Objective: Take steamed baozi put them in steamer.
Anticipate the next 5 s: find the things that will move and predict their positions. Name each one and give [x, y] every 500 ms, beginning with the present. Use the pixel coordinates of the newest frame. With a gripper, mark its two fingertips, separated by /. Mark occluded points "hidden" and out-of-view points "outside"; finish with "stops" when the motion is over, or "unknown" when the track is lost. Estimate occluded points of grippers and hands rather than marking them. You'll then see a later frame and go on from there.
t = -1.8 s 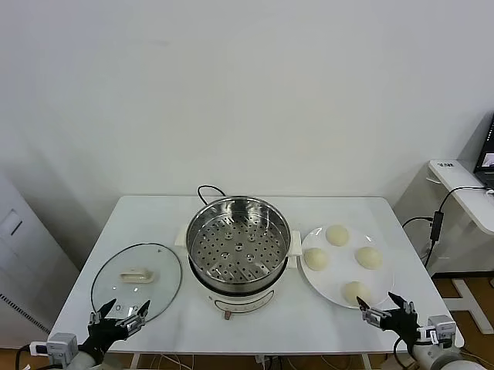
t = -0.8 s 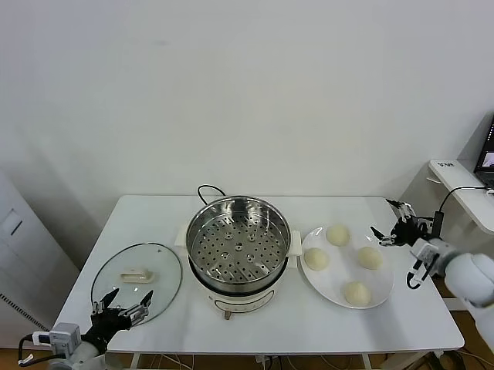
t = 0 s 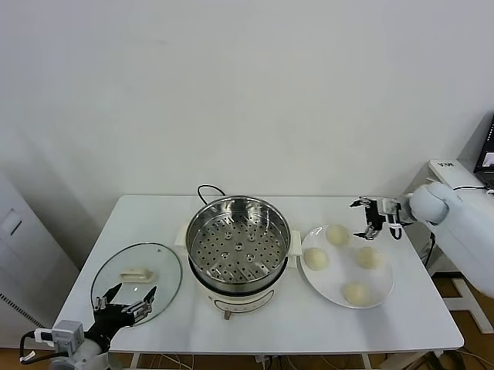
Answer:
white baozi: [337, 235] [337, 235] [337, 235] [336, 232] [324, 209] [287, 184] [252, 188] [241, 208] [239, 225] stops
robot's right gripper: [347, 211]/[351, 236] [337, 217]/[343, 241] [335, 224]/[340, 244] [335, 226]/[339, 239] [316, 196]/[323, 209] [266, 174]/[279, 185] [236, 193]/[252, 198] [233, 219]/[249, 221] [232, 230]/[248, 232] [229, 222]/[257, 227] [262, 199]/[291, 208]

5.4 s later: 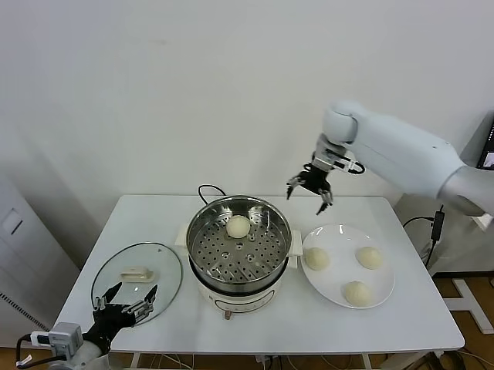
white baozi: [316, 259] [316, 259] [316, 259] [316, 259] [315, 259] [315, 240] [316, 216] [275, 213] [228, 217] [221, 228] [215, 238]
robot's right gripper: [302, 205]/[326, 223] [318, 222]/[335, 245] [317, 237]/[330, 260] [313, 247]/[324, 270] [314, 254]/[319, 267] [318, 240]/[323, 252] [311, 205]/[316, 218] [264, 201]/[266, 214] [227, 217]/[227, 231] [218, 231]/[217, 244] [216, 238]/[215, 252]

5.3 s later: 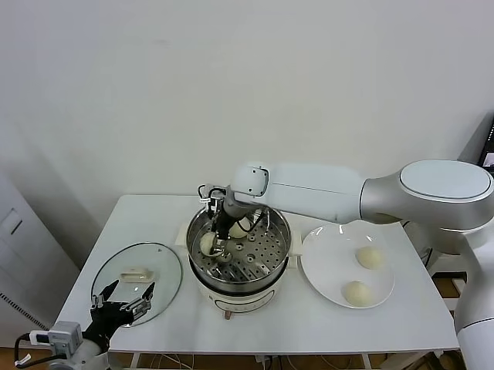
white baozi: [357, 293] [357, 293] [357, 293] [357, 293] [357, 293] [357, 293] [356, 293] [352, 281] [336, 245] [288, 203] [248, 223]
robot's right gripper: [214, 232]/[213, 256] [240, 212]/[241, 239] [317, 206]/[325, 233] [344, 232]/[357, 259] [348, 258]/[363, 284] [348, 274]/[364, 299] [350, 282]/[363, 304] [353, 287]/[360, 299] [327, 225]/[335, 237] [271, 196]/[282, 206] [238, 231]/[253, 236]

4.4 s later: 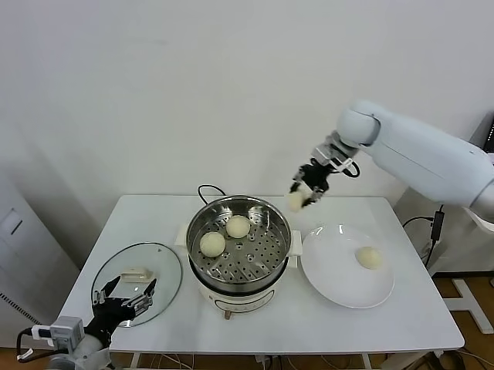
white baozi: [297, 200] [249, 216] [243, 250] [240, 267] stops
robot's right gripper: [282, 195]/[292, 206] [240, 223]/[255, 229] [235, 255]/[251, 256] [231, 270]/[250, 269] [224, 265]/[256, 264] [253, 209]/[282, 223] [326, 191]/[347, 213] [363, 209]/[381, 233] [371, 227]/[387, 250] [367, 240]/[381, 264] [366, 250]/[376, 268]

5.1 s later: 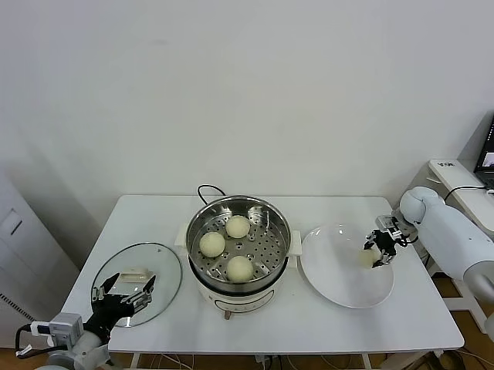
white baozi: [369, 257] [370, 250] [358, 223] [315, 217] [276, 218] [263, 229] [262, 239] stops
robot's left gripper: [118, 279]/[152, 281] [117, 279]/[151, 281] [117, 280]/[152, 281] [116, 280]/[151, 281] [115, 280]/[150, 281] [114, 281]/[149, 282] [114, 281]/[148, 282] [113, 283]/[148, 283] [111, 279]/[146, 279] [107, 278]/[141, 279] [92, 276]/[127, 282]
robot's right gripper: [367, 252]/[374, 266] [369, 247]/[373, 255] [357, 218]/[362, 228] [313, 208]/[316, 219] [277, 214]/[278, 226] [265, 225]/[265, 236] [265, 234]/[264, 249] [264, 222]/[261, 249] [272, 189]/[262, 213] [316, 154]/[293, 168] [361, 172]/[333, 178]

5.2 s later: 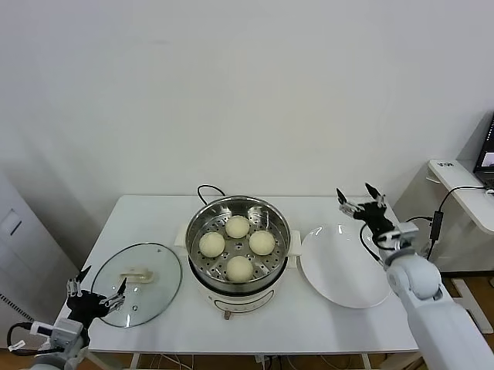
glass lid with cream handle: [137, 284] [137, 284] [137, 284] [137, 284] [137, 284] [134, 283] [122, 272] [116, 243] [143, 229] [181, 224] [205, 224]
robot's left gripper: [89, 272]/[123, 282] [96, 264]/[120, 283] [113, 263]/[125, 284] [125, 258]/[132, 278] [130, 254]/[134, 273] [133, 257]/[135, 266] [122, 252]/[122, 254] [108, 214]/[109, 216] [136, 199]/[136, 201] [179, 196]/[179, 198] [212, 195]/[212, 197]
robot's right gripper: [371, 184]/[343, 188] [387, 211]/[358, 212] [390, 221]/[361, 220] [389, 226]/[360, 226] [388, 230]/[360, 229] [387, 229]/[359, 228] [388, 227]/[359, 226] [386, 226]/[358, 226] [391, 226]/[362, 226] [394, 228]/[365, 227] [394, 232]/[365, 230]

